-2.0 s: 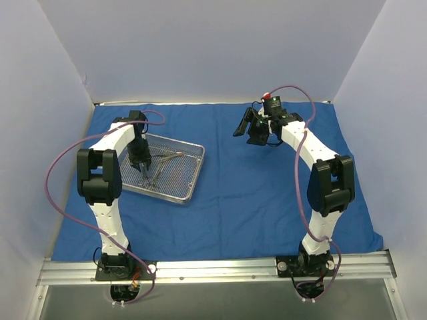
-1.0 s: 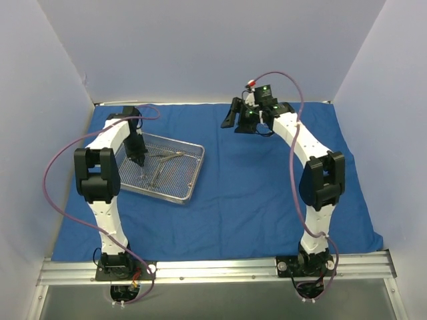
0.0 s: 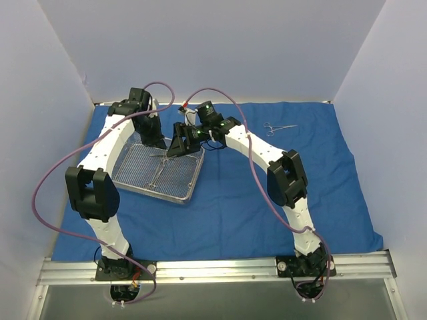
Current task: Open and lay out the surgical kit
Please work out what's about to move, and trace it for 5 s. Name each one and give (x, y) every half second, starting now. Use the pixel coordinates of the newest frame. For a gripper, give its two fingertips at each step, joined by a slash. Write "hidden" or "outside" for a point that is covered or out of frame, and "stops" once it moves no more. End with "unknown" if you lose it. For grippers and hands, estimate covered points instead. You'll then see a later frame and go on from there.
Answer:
small steel ring-handled forceps: (165, 154) (167, 155) (191, 147) (275, 112) (277, 130) (278, 142) (278, 145) (278, 147) (278, 147) (278, 147) hidden
left gripper: (164, 149)/(166, 148) (167, 149)/(169, 149) (146, 143)/(166, 136) (138, 152)/(158, 146) (137, 151)/(156, 144) (137, 150)/(155, 143) (136, 151)/(155, 145) (137, 157)/(155, 150) (141, 167)/(157, 164) (148, 177)/(160, 176) (153, 171)/(160, 170)
right gripper: (167, 156)/(175, 156) (168, 160)/(172, 161) (189, 153)/(191, 154) (271, 112)/(272, 114) (273, 128)/(274, 130) (273, 138)/(275, 142) (272, 135)/(275, 147) (274, 137)/(280, 154) (266, 139)/(276, 154) (250, 136)/(263, 146) (233, 138)/(245, 146)

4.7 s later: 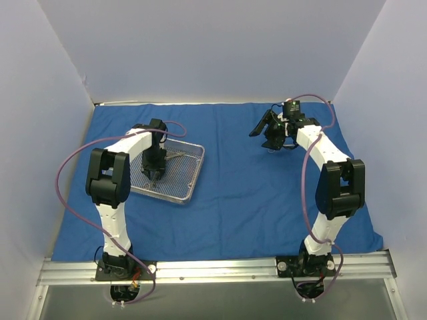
steel surgical scissors: (155, 179) (158, 165) (161, 152) (167, 148) (173, 147) (181, 145) (191, 143) (193, 144) (241, 139) (268, 143) (277, 155)
left gripper: (150, 179)/(159, 179) (155, 163)/(161, 163) (160, 147)/(162, 147) (165, 144)/(167, 143) (171, 143)/(173, 142) (180, 142)/(181, 141) (191, 141)/(192, 140) (193, 140)/(194, 139) (161, 143)/(174, 136) (146, 147)/(165, 138) (146, 151)/(164, 142)
right gripper: (250, 135)/(262, 146) (218, 140)/(231, 146) (187, 144)/(199, 147) (187, 146)/(198, 149) (194, 148)/(204, 151) (196, 149)/(203, 151) (191, 147)/(194, 150) (191, 147)/(192, 149) (238, 139)/(239, 140) (264, 141)/(265, 143) (272, 153)/(273, 155)

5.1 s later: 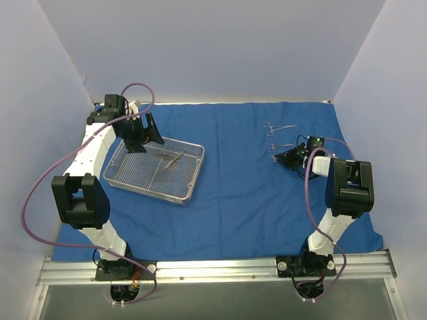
long steel tweezers: (166, 155) (166, 155) (166, 155) (166, 155) (166, 155) (166, 155) (165, 157) (158, 153) (151, 150) (154, 147) (161, 144)
short steel tweezers: (173, 161) (173, 161) (173, 161) (173, 161) (173, 161) (173, 161) (171, 164) (163, 160) (155, 156) (160, 154) (169, 153)
left gripper: (145, 152)/(164, 143) (145, 153)/(164, 144) (145, 155)/(164, 147) (146, 157)/(164, 150) (151, 157)/(165, 152) (158, 162)/(171, 153) (159, 168)/(171, 159) (154, 161)/(161, 156) (149, 154)/(152, 152) (153, 150)/(155, 150) (161, 148)/(163, 147)
right gripper: (274, 156)/(276, 158) (275, 157)/(276, 159) (275, 157)/(279, 165) (272, 153)/(279, 165) (262, 142)/(274, 152) (264, 143)/(275, 153) (264, 141)/(276, 149) (248, 136)/(260, 143) (231, 131)/(244, 136) (210, 133)/(220, 137) (188, 138)/(194, 140)

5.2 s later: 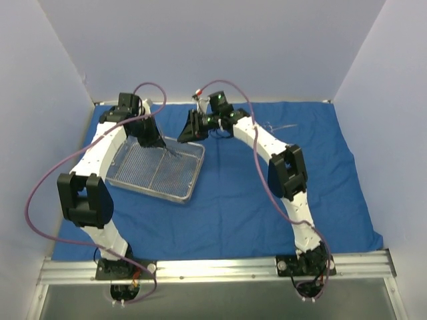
long steel tweezers: (164, 142) (163, 145) (158, 141) (161, 141) (164, 141) (165, 140) (164, 137) (159, 135) (166, 137) (184, 146) (189, 148)
short steel tweezers: (173, 153) (172, 162) (165, 157) (168, 155) (172, 155) (174, 154) (174, 153) (176, 179) (175, 187) stops
left gripper: (164, 147)/(166, 146) (162, 148)/(164, 147) (157, 144)/(159, 143) (160, 145)/(162, 144) (163, 146)/(165, 145) (166, 146)/(167, 145) (164, 143)/(166, 142) (159, 141)/(161, 140) (166, 143)/(168, 142) (182, 153)/(184, 151) (187, 154)/(189, 153)
right gripper: (177, 140)/(181, 142) (169, 160)/(172, 161) (172, 161)/(182, 162) (174, 159)/(177, 158) (177, 134)/(180, 135) (167, 138)/(171, 140) (164, 144)/(168, 147) (166, 156)/(171, 157) (172, 149)/(181, 150) (186, 132)/(194, 136) (184, 133)/(192, 137)

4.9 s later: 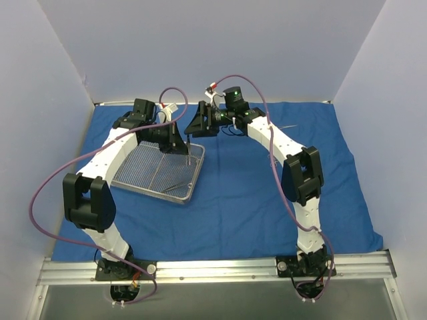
long steel tweezers: (189, 148) (190, 147) (191, 143) (228, 144) hidden hidden hidden hidden hidden hidden hidden
left gripper: (187, 155)/(189, 153) (189, 153)/(190, 151) (191, 151)/(193, 150) (162, 154)/(181, 150) (152, 154)/(173, 151) (149, 158)/(169, 155) (146, 162)/(166, 158) (143, 164)/(163, 160) (140, 165)/(160, 161) (138, 167)/(158, 162) (138, 168)/(158, 163)
right gripper: (184, 133)/(193, 137) (184, 135)/(190, 139) (188, 135)/(190, 137) (224, 139)/(226, 140) (252, 155)/(255, 155) (266, 169)/(269, 169) (275, 177)/(277, 177) (277, 177)/(280, 177) (279, 177)/(282, 177) stops

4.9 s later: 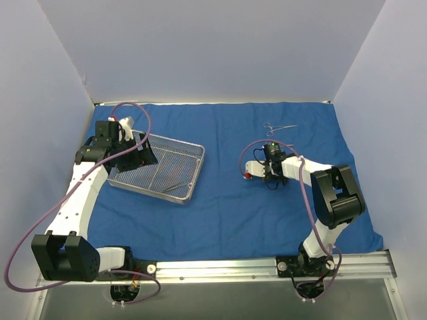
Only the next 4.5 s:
short steel tweezers: (175, 187) (175, 187) (175, 187) (175, 187) (175, 187) (175, 187) (175, 187) (175, 187) (165, 168) (194, 144)
left gripper: (137, 167)/(157, 163) (138, 168)/(158, 164) (138, 169)/(159, 164) (137, 172)/(159, 166) (147, 178)/(166, 175) (163, 174)/(178, 180) (167, 181)/(179, 186) (173, 186)/(177, 187) (166, 162)/(169, 162) (193, 143)/(195, 142)
right gripper: (280, 177)/(283, 177) (278, 178)/(284, 179) (272, 179)/(287, 182) (258, 175)/(283, 183) (226, 143)/(242, 155) (228, 129)/(241, 133) (239, 122)/(259, 126) (238, 121)/(258, 125) (228, 118)/(243, 121) (202, 140)/(206, 142)

